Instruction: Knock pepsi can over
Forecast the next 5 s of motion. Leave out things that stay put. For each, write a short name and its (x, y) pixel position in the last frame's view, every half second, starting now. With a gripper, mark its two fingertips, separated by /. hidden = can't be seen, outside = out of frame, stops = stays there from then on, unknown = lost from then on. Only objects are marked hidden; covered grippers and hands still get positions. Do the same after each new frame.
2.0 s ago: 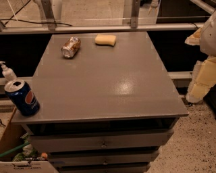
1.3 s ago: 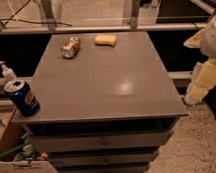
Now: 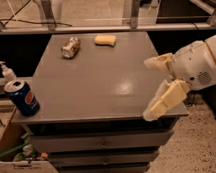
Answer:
white gripper with yellow fingers: (145, 63)/(146, 118) (149, 62)/(151, 119) (135, 68)/(134, 125) (113, 72)/(106, 122) (112, 69)/(103, 118) (101, 69)/(90, 118) (82, 68)/(70, 116) (65, 69)/(51, 118) (54, 71)/(39, 121) (46, 74)/(30, 124) (38, 77)/(21, 127)

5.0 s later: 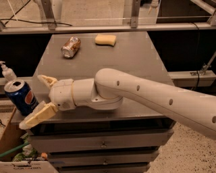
blue pepsi can: (22, 98) (22, 98) (22, 98) (19, 100) (23, 93) (29, 83) (35, 71) (45, 74) (59, 81) (72, 85) (79, 85)
white gripper with yellow fingers: (38, 77)/(21, 127) (33, 80)/(16, 128) (24, 84)/(9, 126) (16, 93)/(8, 115) (21, 87)/(13, 107) (27, 79)/(21, 97) (35, 70)/(30, 88) (47, 73)/(45, 91) (62, 78)/(61, 96) (75, 81)/(76, 99) (82, 81)/(83, 99)

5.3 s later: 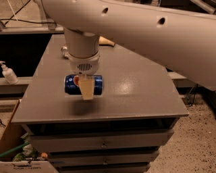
blue pepsi can: (83, 85) (86, 88) (98, 86) (106, 84) (109, 83) (108, 83) (106, 82) (104, 82) stops
white gripper with yellow fingers: (87, 81)/(88, 99) (89, 84)/(91, 101) (100, 82)/(102, 100) (109, 80)/(110, 96) (112, 79)/(113, 96) (110, 79)/(111, 95) (109, 77)/(109, 96) (110, 68)/(110, 102) (115, 64)/(116, 103) (123, 63)/(124, 102) (130, 62)/(133, 101)

